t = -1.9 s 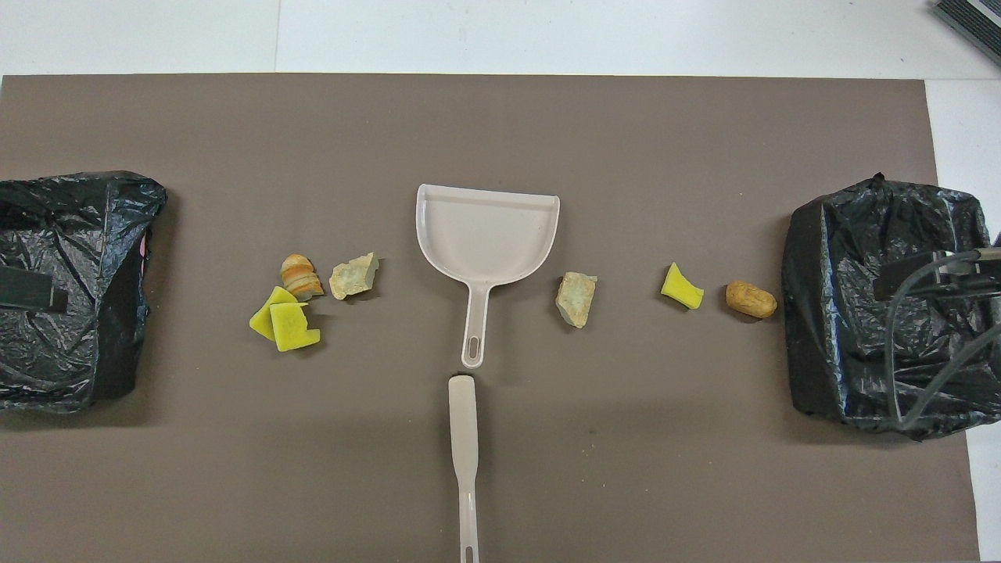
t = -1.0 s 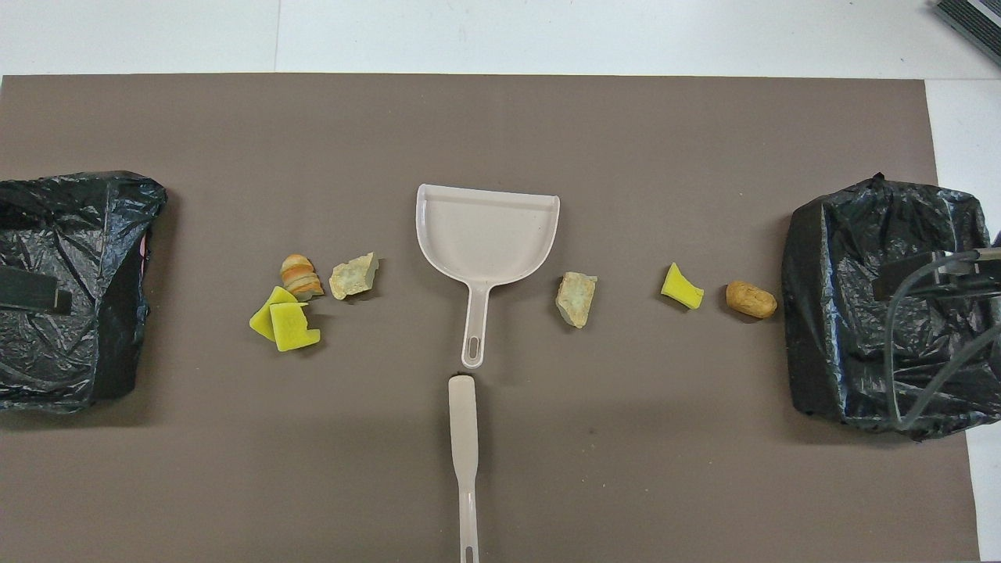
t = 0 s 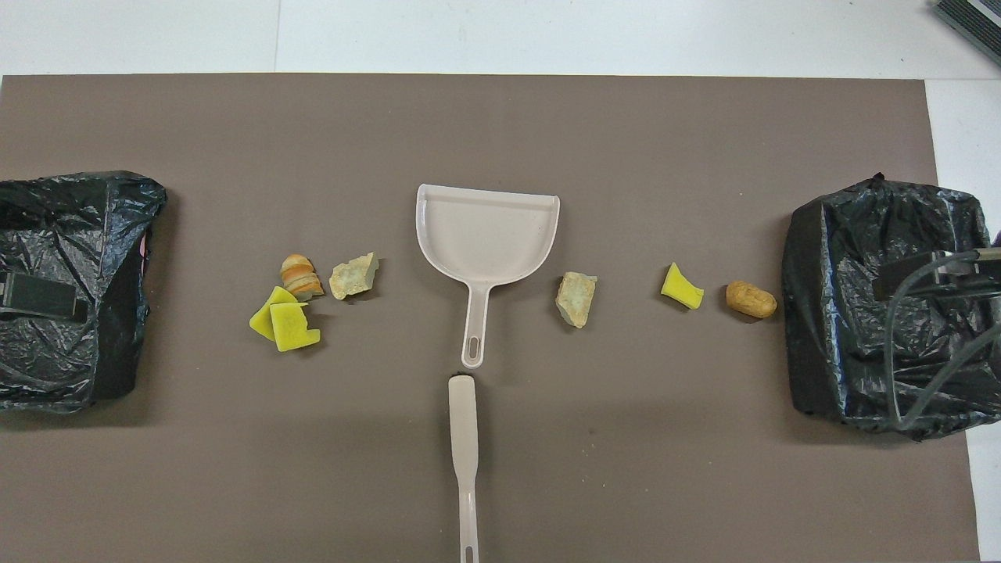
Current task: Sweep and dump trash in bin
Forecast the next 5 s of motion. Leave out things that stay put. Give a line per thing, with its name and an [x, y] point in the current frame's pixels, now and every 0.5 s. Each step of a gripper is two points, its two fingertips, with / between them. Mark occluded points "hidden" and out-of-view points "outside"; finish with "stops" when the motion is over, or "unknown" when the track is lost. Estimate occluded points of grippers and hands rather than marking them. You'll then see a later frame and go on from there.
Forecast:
robot's left gripper: [75, 311]/outside [84, 315]/outside [119, 333]/[29, 335] [209, 354]/[125, 355] [315, 379]/[236, 383] [404, 424]/[332, 429] [475, 493]/[410, 492] [492, 504]/[431, 501] [493, 512]/[432, 508] [486, 513]/[440, 511] [467, 511]/[450, 509]
robot's right gripper: [971, 287]/[880, 288] [971, 287]/[880, 288] [971, 287]/[880, 288] [971, 287]/[880, 288] [971, 287]/[880, 288] [971, 287]/[880, 288] [971, 287]/[880, 288] [971, 287]/[880, 288] [970, 286]/[878, 288] [903, 259]/[817, 268] [781, 241]/[704, 246]

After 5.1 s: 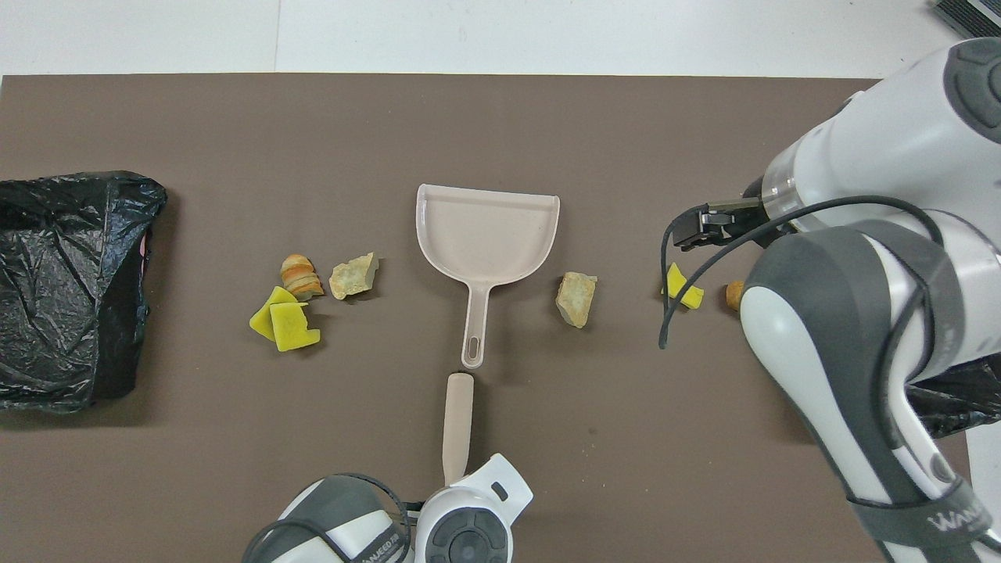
beige dustpan: [486, 269] [486, 269] [486, 269] [486, 269] [486, 269] [486, 269] [486, 271] [481, 264] [476, 248] [487, 294] [506, 316]
beige hand brush: [454, 471] [380, 458] [270, 429] [184, 356] [169, 322] [171, 317] [177, 313] [185, 313] [188, 314] [207, 326] [242, 325]
robot's left gripper: [460, 510]/[444, 509] [396, 495]/[378, 495] [282, 469]/[261, 471] [190, 395]/[171, 397] [177, 358]/[158, 361] [180, 353]/[161, 355] [188, 347]/[170, 350] [193, 347]/[175, 349] [196, 348]/[179, 351] [216, 360]/[198, 363] [250, 356]/[234, 358]
robot's right gripper: [761, 238]/[686, 242] [657, 246]/[589, 243] [566, 282]/[502, 275] [506, 330]/[449, 324] [504, 328]/[461, 324] [499, 324]/[465, 321] [489, 322]/[470, 321] [495, 319]/[476, 321] [540, 302]/[524, 313] [556, 303]/[551, 322] [564, 300]/[564, 319]

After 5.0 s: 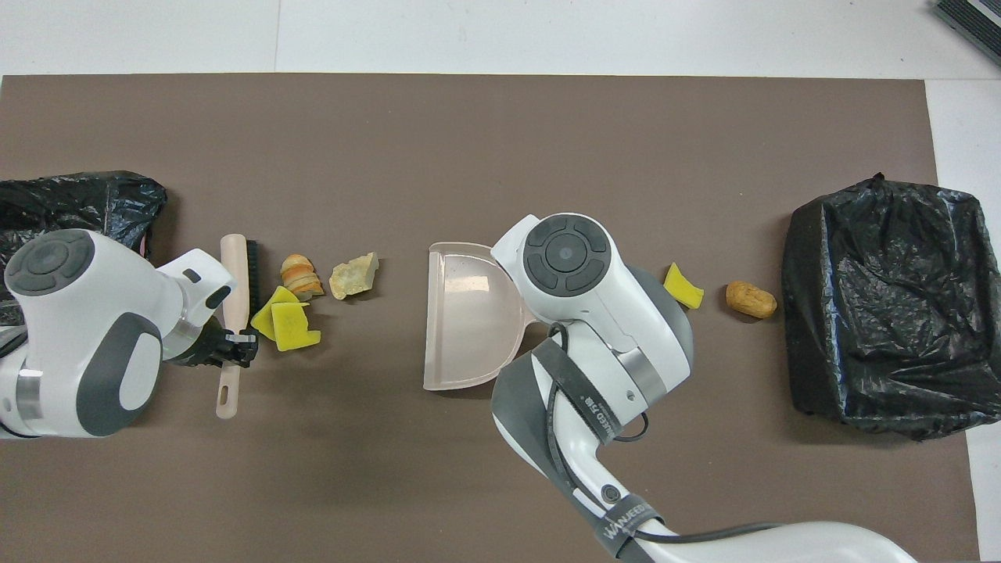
beige dustpan: [507, 316] [504, 314] [497, 313] [493, 311] [493, 311] [493, 320] [492, 332] [491, 333] [491, 333] [492, 333] [511, 317]
beige hand brush: [236, 325] [292, 324] [378, 350] [372, 341] [320, 370] [342, 419] [391, 413] [417, 383] [408, 365] [357, 361] [311, 372]
notched yellow sponge piece: [294, 327] [344, 327] [387, 398] [391, 396] [387, 398] [391, 398] [415, 388] [444, 370] [448, 364] [445, 367] [462, 351]
yellow sponge wedge: [272, 313] [328, 310] [395, 359] [402, 361] [401, 359] [409, 363] [439, 370] [474, 369] [483, 362] [482, 362] [499, 348]
striped croissant piece: [300, 277] [331, 275] [417, 326] [431, 332] [433, 333] [440, 344] [461, 354] [486, 341] [496, 332] [496, 331] [514, 319]
pale bread chunk: [353, 275] [374, 277] [439, 311] [448, 310] [449, 310] [453, 319] [461, 327] [467, 316] [471, 307] [473, 308] [494, 295]
robot's left gripper: [246, 358]/[229, 360] [299, 357]/[283, 357] [379, 384]/[363, 382] [394, 377]/[378, 379] [342, 390]/[326, 400] [377, 453]/[363, 465] [418, 429]/[405, 440] [449, 411]/[435, 419] [430, 399]/[414, 402] [373, 389]/[356, 390] [290, 418]/[270, 418]

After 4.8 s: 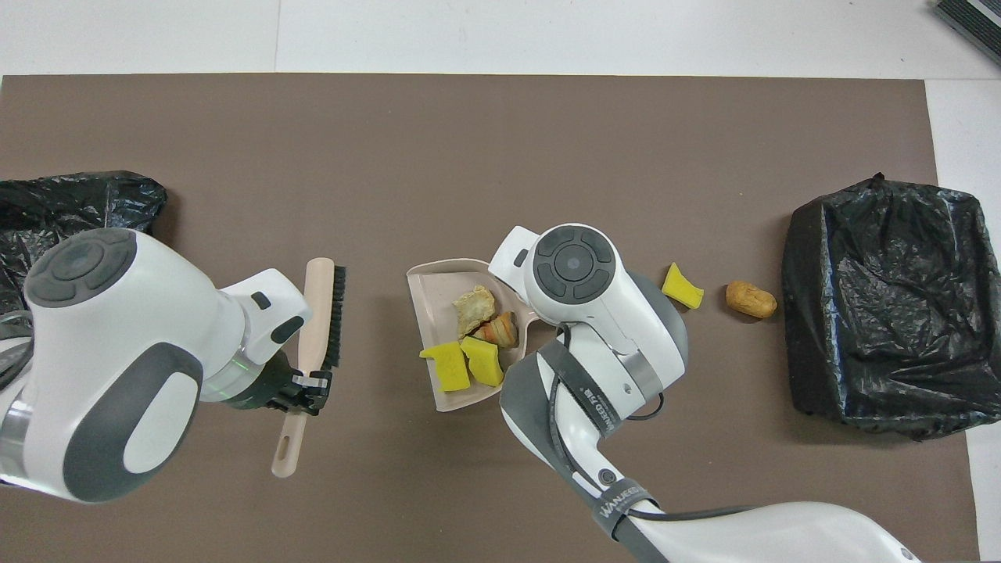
beige dustpan: [493, 332] [540, 293] [596, 256] [706, 230] [840, 224] [954, 238] [999, 256] [999, 264] [999, 267] [995, 272] [993, 294]
beige hand brush: [310, 366] [314, 382] [334, 398] [443, 417] [468, 434] stops
notched yellow sponge piece: [446, 366] [487, 328] [535, 292] [635, 267] [764, 263] [883, 281] [936, 298] [958, 304] [963, 307] [922, 316] [877, 343]
yellow sponge wedge: [482, 361] [525, 328] [576, 295] [677, 271] [811, 266] [936, 284] [987, 299] [996, 302] hidden [952, 295] [895, 295]
striped croissant piece: [496, 330] [544, 301] [599, 272] [699, 248] [830, 242] [955, 252] [993, 264] hidden hidden [944, 273] [859, 282]
pale bread chunk: [474, 308] [525, 273] [582, 239] [680, 214] [808, 206] [928, 220] [979, 237] [994, 248] [996, 251] [935, 239] [851, 236]
robot's left gripper: [313, 405]/[294, 405] [288, 427]/[268, 427] [342, 435]/[323, 435] [464, 450]/[446, 451] [480, 466]/[463, 467] [484, 472]/[467, 473] [482, 466]/[459, 468] [463, 410]/[403, 427] [389, 358]/[331, 384] [302, 351]/[240, 373] [241, 361]/[180, 365]
robot's right gripper: [558, 294]/[562, 312] [598, 277]/[599, 297] [678, 246]/[677, 267] [788, 220]/[788, 241] [945, 208]/[946, 231] outside outside outside outside outside outside

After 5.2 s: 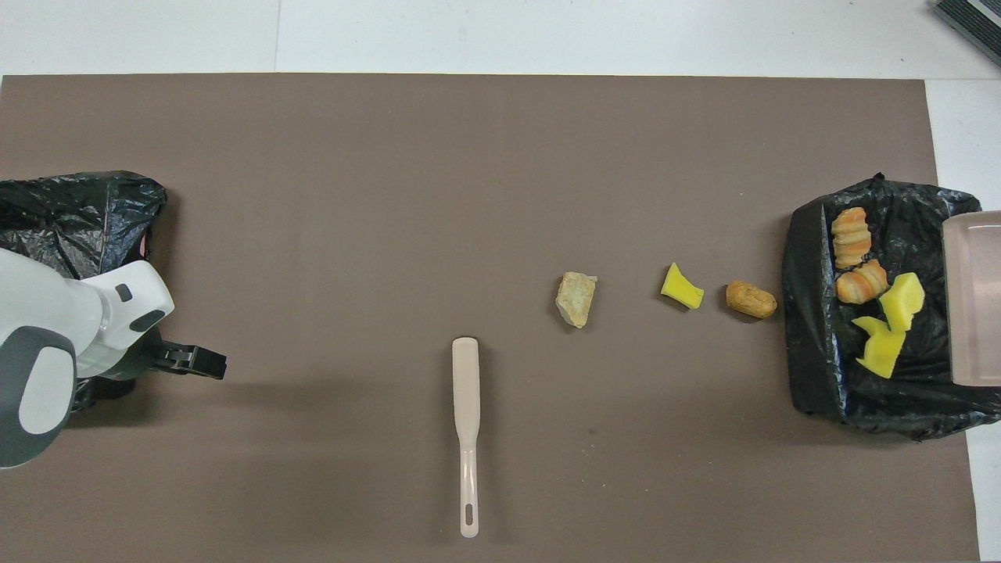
beige dustpan: [999, 297] [982, 280] [880, 223] [754, 205] [638, 213] [536, 234] [491, 247] [476, 244] stops
robot's left gripper: [219, 369]/[158, 362] [188, 346]/[123, 337] [134, 327]/[55, 322] [77, 325]/outside [82, 326]/outside [82, 326]/outside [69, 325]/outside stops
robot's right gripper: outside outside outside/[993, 287] [853, 271]/[834, 284] [686, 273]/[666, 279] [561, 285]/[540, 287] [492, 296]/[473, 296] [506, 288]/[449, 289] [517, 310]/[454, 314] [519, 393]/[456, 397] [514, 454]/[456, 457]

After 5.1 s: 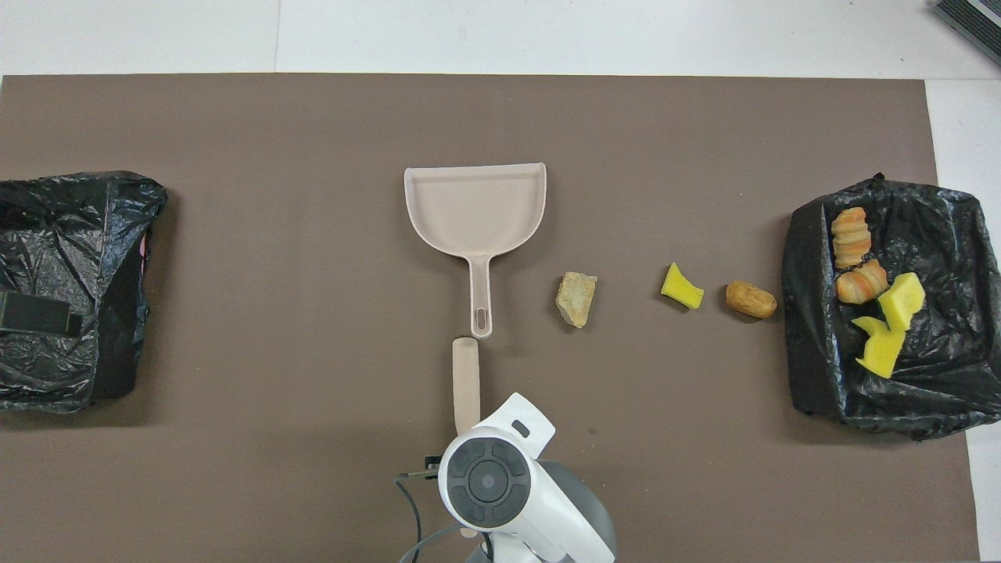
beige hand brush: [466, 436] [466, 436] [473, 438] [496, 439] [565, 431] [663, 406] [762, 369] [788, 347] [792, 344] [766, 348] [726, 355]
brown bread nugget: [751, 299] [751, 299] [751, 299] [751, 299] [751, 299] [751, 299] hidden [751, 300] [753, 307] [729, 310] [691, 317]
robot's left gripper: [69, 325]/outside [69, 325]/outside [69, 325]/outside [69, 325]/outside [69, 325]/outside [145, 310]/[51, 310] [335, 255]/[259, 267] [474, 232]/[413, 252] [534, 280]/[479, 295] [521, 269]/[468, 282] [502, 279]/[483, 283]
robot's right gripper: [512, 459]/[454, 462] [492, 474]/[459, 477] [485, 480]/[469, 481] [506, 481]/[488, 482] [571, 480]/[552, 479] [667, 446]/[647, 444] [773, 400]/[753, 400] [805, 380]/[785, 380] [807, 379]/[788, 380] [782, 379]/[765, 382] [742, 386]/[726, 390]

